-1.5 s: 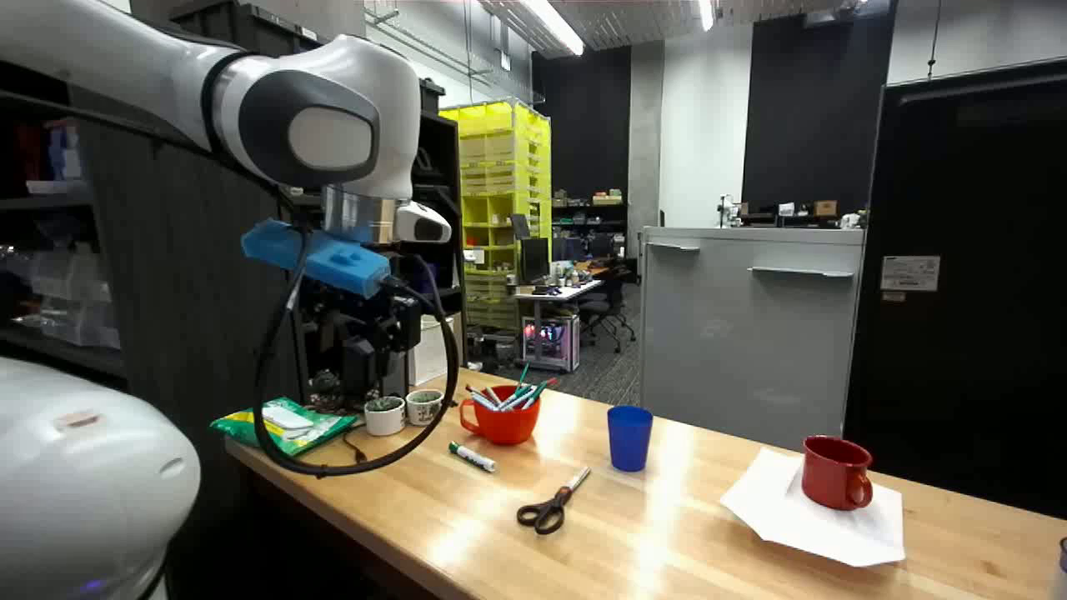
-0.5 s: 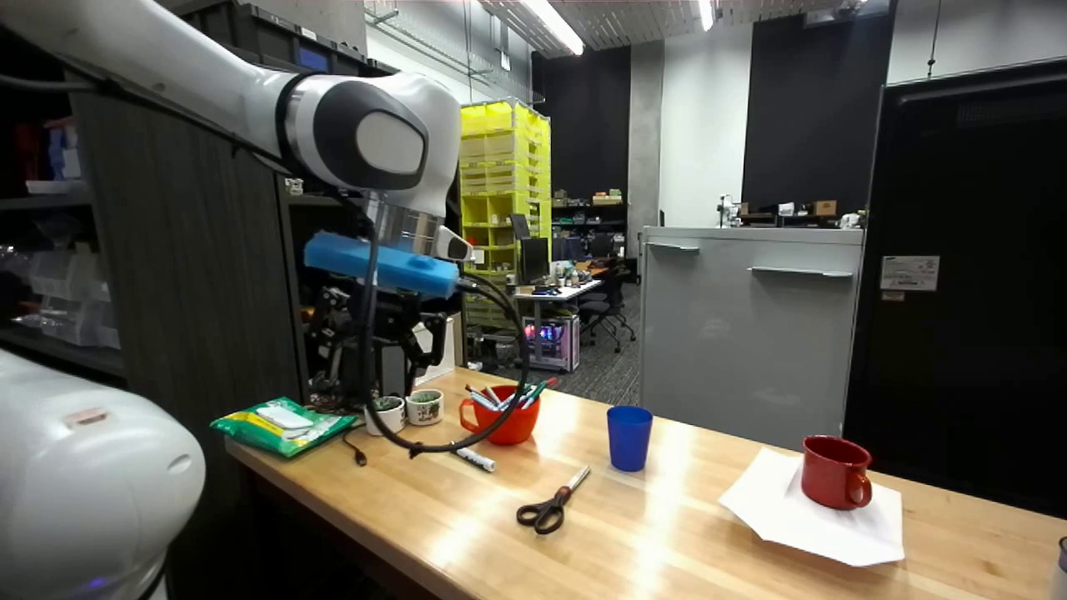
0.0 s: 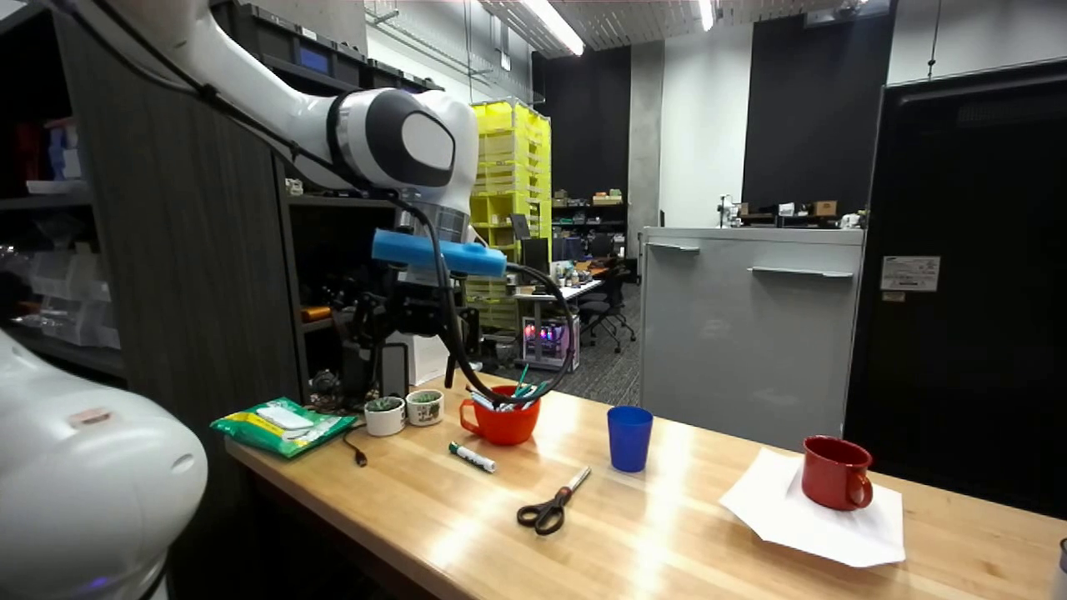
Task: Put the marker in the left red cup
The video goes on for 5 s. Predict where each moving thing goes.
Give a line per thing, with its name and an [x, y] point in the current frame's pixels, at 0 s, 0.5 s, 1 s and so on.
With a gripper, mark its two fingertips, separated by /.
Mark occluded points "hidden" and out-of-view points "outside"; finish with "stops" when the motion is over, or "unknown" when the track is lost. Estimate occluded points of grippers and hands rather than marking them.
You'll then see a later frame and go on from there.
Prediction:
gripper: [446, 389]/[375, 383] [446, 389]/[375, 383] [454, 393]/[385, 391] [474, 394]/[415, 402] [477, 394]/[419, 401] [479, 394]/[424, 404] [479, 407]/[429, 421] stops

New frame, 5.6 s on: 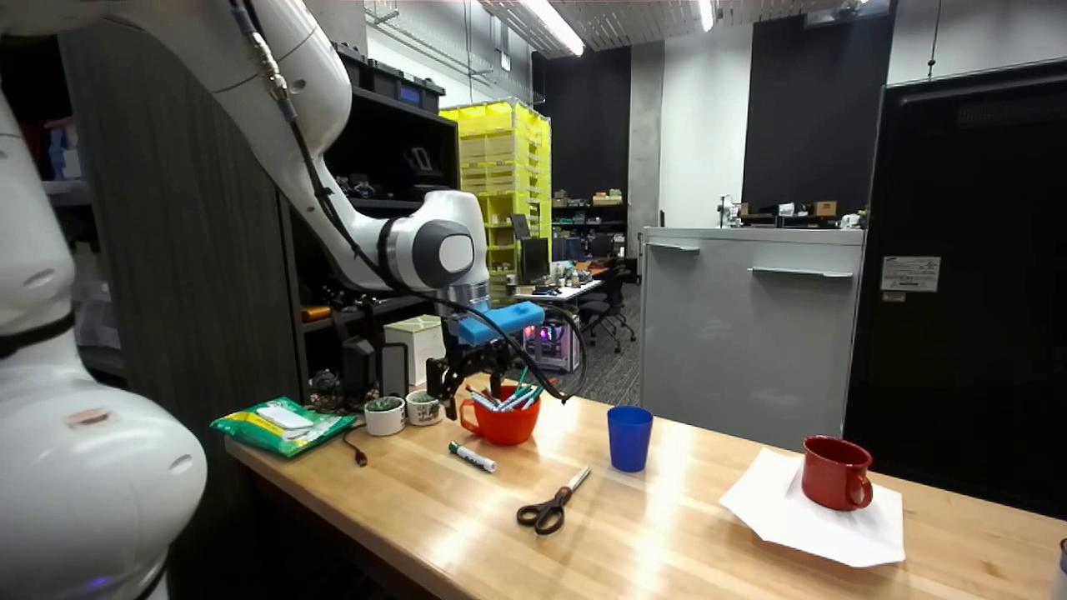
gripper: [496, 399]/[455, 418] [497, 414]/[461, 432] [500, 431]/[464, 448] [496, 439]/[462, 455] [502, 441]/[468, 457] [499, 447]/[464, 462] [497, 451]/[462, 466] [502, 461]/[466, 475] [498, 462]/[481, 470] [495, 465]/[487, 468] [501, 449]/[493, 452]

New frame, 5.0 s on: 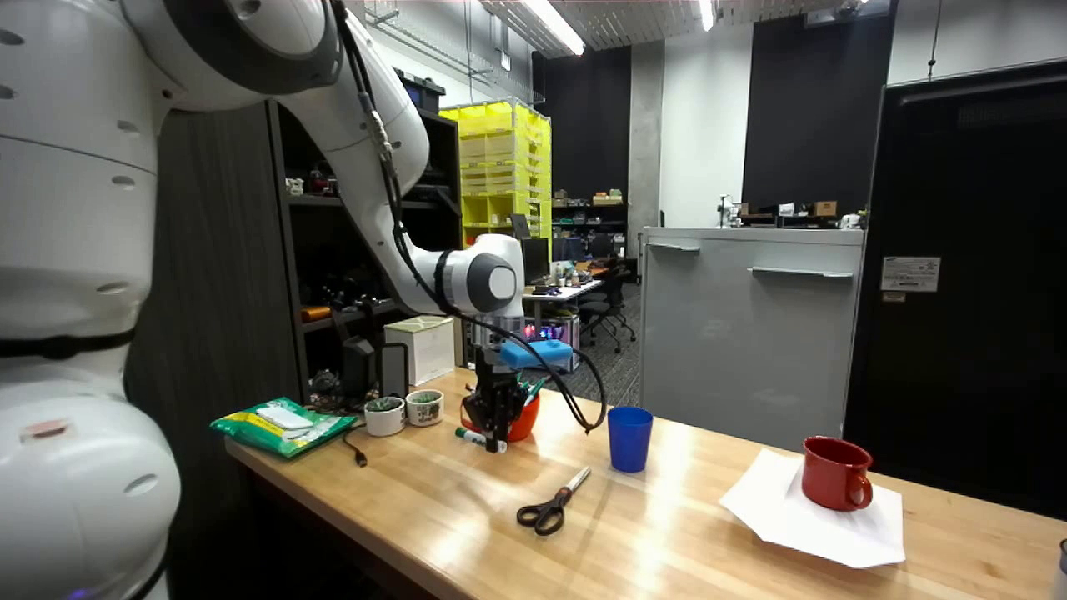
white marker with green cap: [482, 440] [505, 407] [529, 374] [544, 385] [543, 390] [539, 386] [534, 392] [530, 398] stops
gripper: [501, 449]/[493, 452] [525, 404]/[518, 407] [548, 363]/[541, 367] [562, 380]/[556, 384] [562, 390]/[556, 394] [560, 380]/[554, 383] [556, 390]/[550, 393] [548, 398]/[542, 402] [549, 395]/[535, 402] [551, 377]/[524, 390] [538, 360]/[506, 370]

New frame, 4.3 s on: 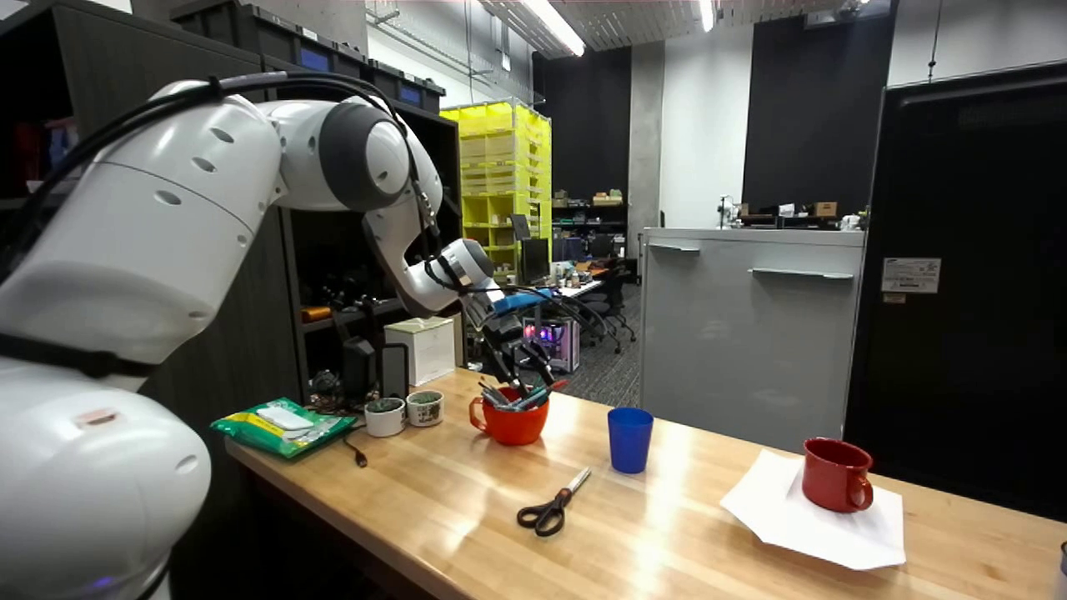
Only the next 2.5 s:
gripper: [552, 383]/[529, 395] [542, 366]/[511, 377] [538, 352]/[501, 362] [540, 356]/[496, 367] [541, 364]/[489, 371] [540, 371]/[486, 371]

